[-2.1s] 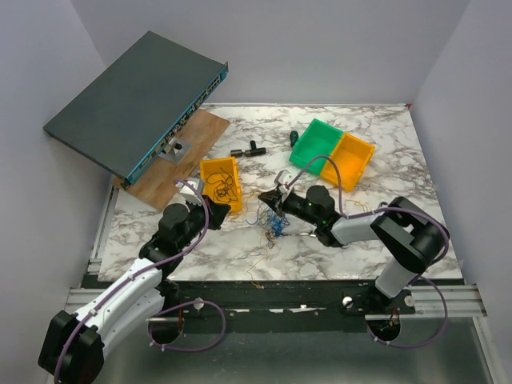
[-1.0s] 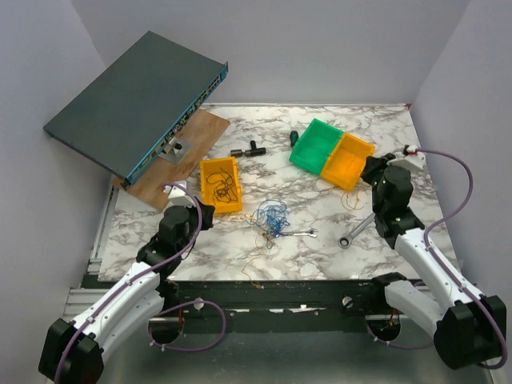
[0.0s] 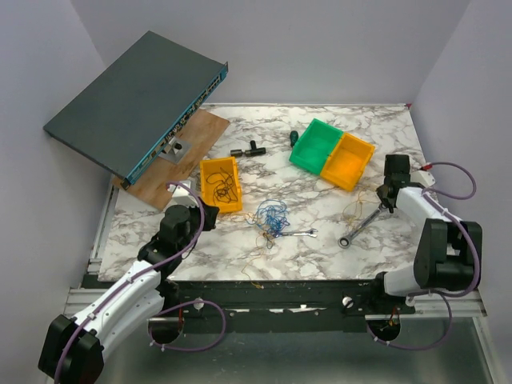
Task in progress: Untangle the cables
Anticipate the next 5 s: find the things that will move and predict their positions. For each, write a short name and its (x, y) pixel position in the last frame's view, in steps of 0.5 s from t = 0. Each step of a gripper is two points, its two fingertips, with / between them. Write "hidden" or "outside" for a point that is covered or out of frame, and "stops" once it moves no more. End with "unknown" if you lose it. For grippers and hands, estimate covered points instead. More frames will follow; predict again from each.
thin yellow cable: (358, 208) (356, 206) (355, 205) (355, 205) (355, 205) (356, 203) (364, 192) (373, 178) (374, 180) stops
robot's right gripper: (386, 198)/(386, 198) (383, 179)/(396, 197) (387, 187)/(391, 192) (387, 186)/(390, 190) (376, 181)/(386, 203) (378, 185)/(377, 207) (387, 188)/(386, 189) (391, 192)/(391, 192) (396, 156)/(408, 179) (385, 156)/(402, 172) (394, 168)/(394, 168)

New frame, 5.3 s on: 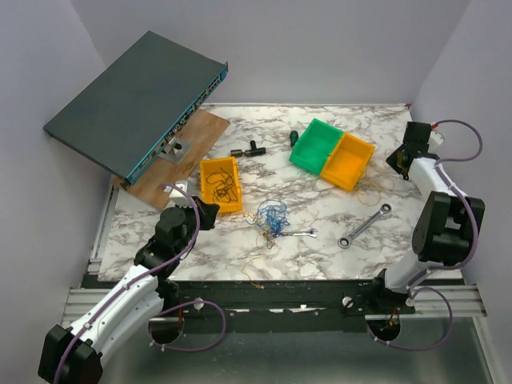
thin yellow cable: (371, 183) (370, 190) (370, 190) (370, 190) (369, 190) (367, 186) (366, 160) (347, 122) (322, 130) (319, 134) (314, 144)
robot's right gripper: (394, 165)/(394, 165) (381, 177)/(393, 189) (380, 178)/(397, 192) (379, 173)/(396, 191) (383, 179)/(391, 188) (386, 182)/(386, 182) (396, 130)/(396, 130) (363, 110)/(363, 110) (334, 110)/(334, 110) (331, 124)/(331, 124) (320, 137)/(320, 137)

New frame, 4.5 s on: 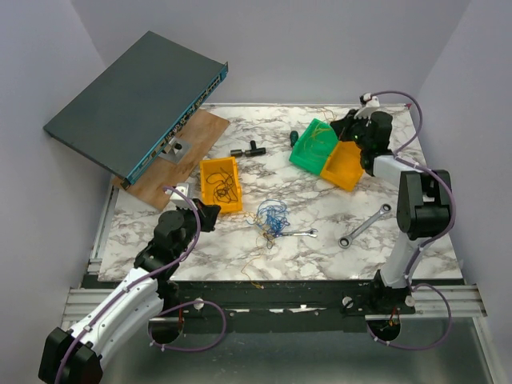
thin yellow cable: (319, 134) (314, 144) (313, 150) stops
tangle of multicoloured cables: (266, 226) (266, 226) (266, 226) (266, 226) (266, 226) (266, 226) (266, 226) (266, 226) (263, 226) (244, 220) (242, 223)
thin blue cable: (272, 217) (272, 217) (272, 217) (272, 217) (272, 217) (272, 217) (272, 217) (273, 218) (271, 216) (258, 211) (252, 218)
robot's left gripper: (218, 205)/(218, 205) (218, 204)/(218, 204) (218, 205)/(218, 205) (218, 205)/(218, 205) (218, 205)/(218, 206) (219, 206)/(219, 206) (222, 207)/(222, 207) (222, 206)/(222, 206) (210, 202)/(210, 202) (190, 205)/(191, 205) (201, 207)/(201, 207)
robot's right gripper: (331, 123)/(331, 123) (320, 137)/(320, 137) (318, 140)/(318, 140) (318, 150)/(318, 150) (310, 149)/(319, 147) (302, 156)/(316, 154) (268, 200)/(277, 192) (263, 212)/(267, 207) (287, 197)/(287, 197) (309, 186)/(316, 186) (277, 198)/(289, 190)

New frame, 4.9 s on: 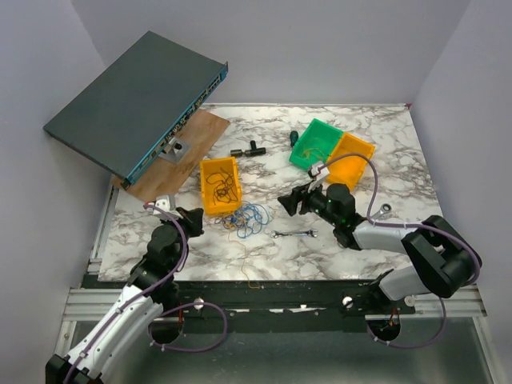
tangle of multicoloured cables: (242, 223) (242, 223) (240, 224) (246, 223) (273, 217) (277, 181) (271, 191) (269, 218) (263, 221) (261, 220) (253, 220)
thin blue cable: (252, 218) (252, 218) (250, 220) (254, 219) (280, 210) (281, 173) (276, 185) (273, 211) (268, 214) (267, 214) (260, 214)
robot's left gripper: (200, 208)/(200, 208) (203, 205)/(203, 205) (204, 204)/(204, 204) (202, 203)/(203, 203) (204, 206)/(204, 206) (219, 209)/(224, 209) (244, 200)/(265, 209) (259, 200)/(259, 200) (256, 201)/(257, 201) (257, 201)/(257, 201) (239, 196)/(239, 196)
robot's right gripper: (278, 197)/(291, 189) (272, 204)/(283, 195) (247, 209)/(255, 199) (251, 212)/(252, 212) (299, 197)/(299, 197) (297, 147)/(297, 147) (280, 190)/(281, 190) (271, 198)/(275, 195) (275, 202)/(285, 194) (271, 205)/(275, 201) (299, 194)/(301, 193)

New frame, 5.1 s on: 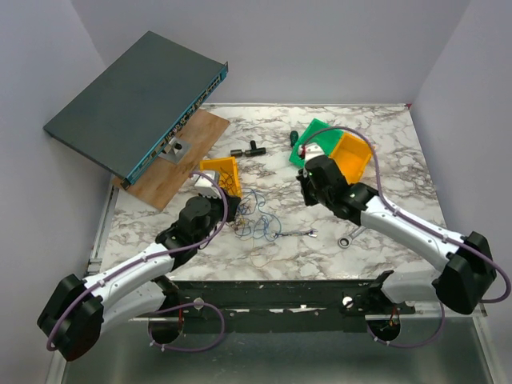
tangle of multicoloured cables: (251, 220) (256, 222) (259, 222) (259, 219) stops
thin blue cable: (259, 214) (262, 216) (264, 215) (278, 206) (293, 196) (311, 191) (375, 183) (390, 174) (367, 165) (346, 157) (344, 162)
robot's left gripper: (239, 197)/(239, 197) (249, 202)/(250, 202) (254, 202)/(254, 202) (242, 199)/(242, 199) (221, 198)/(222, 198) (226, 196)/(226, 196) (207, 197)/(207, 197) (233, 200)/(233, 200) (239, 201)/(239, 201) stops
robot's right gripper: (304, 190)/(304, 190) (287, 189)/(300, 182) (267, 210)/(277, 199) (296, 183)/(297, 183) (358, 167)/(358, 167) (372, 169)/(372, 169) (437, 185)/(437, 186) (389, 157)/(389, 157) (368, 136)/(368, 137) (366, 138)/(366, 138) (359, 164)/(359, 164)

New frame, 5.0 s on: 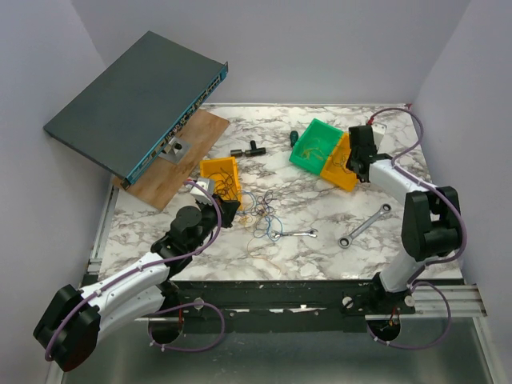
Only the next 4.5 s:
tangle of multicoloured cables: (261, 216) (261, 216) (261, 216) (262, 215) (263, 210) (268, 210) (269, 214) (272, 209) (272, 206) (269, 206)
thin blue cable: (344, 162) (353, 167) (352, 165) (354, 163) (354, 162) (354, 162) (355, 162) hidden hidden hidden
robot's left gripper: (239, 201)/(239, 201) (239, 201)/(239, 201) (242, 203)/(242, 203) (248, 203)/(248, 203) (253, 183)/(254, 183) (269, 185)/(270, 185) (278, 186)/(278, 187) (256, 192)/(274, 206) (257, 190)/(274, 200) (262, 191)/(262, 191)
robot's right gripper: (359, 165)/(359, 165) (377, 162)/(377, 162) (360, 162)/(365, 164) (335, 157)/(355, 160) (290, 197)/(298, 184) (278, 206)/(282, 188) (266, 198)/(266, 197) (270, 186)/(270, 186) (267, 182)/(267, 182) (283, 168)/(283, 168)

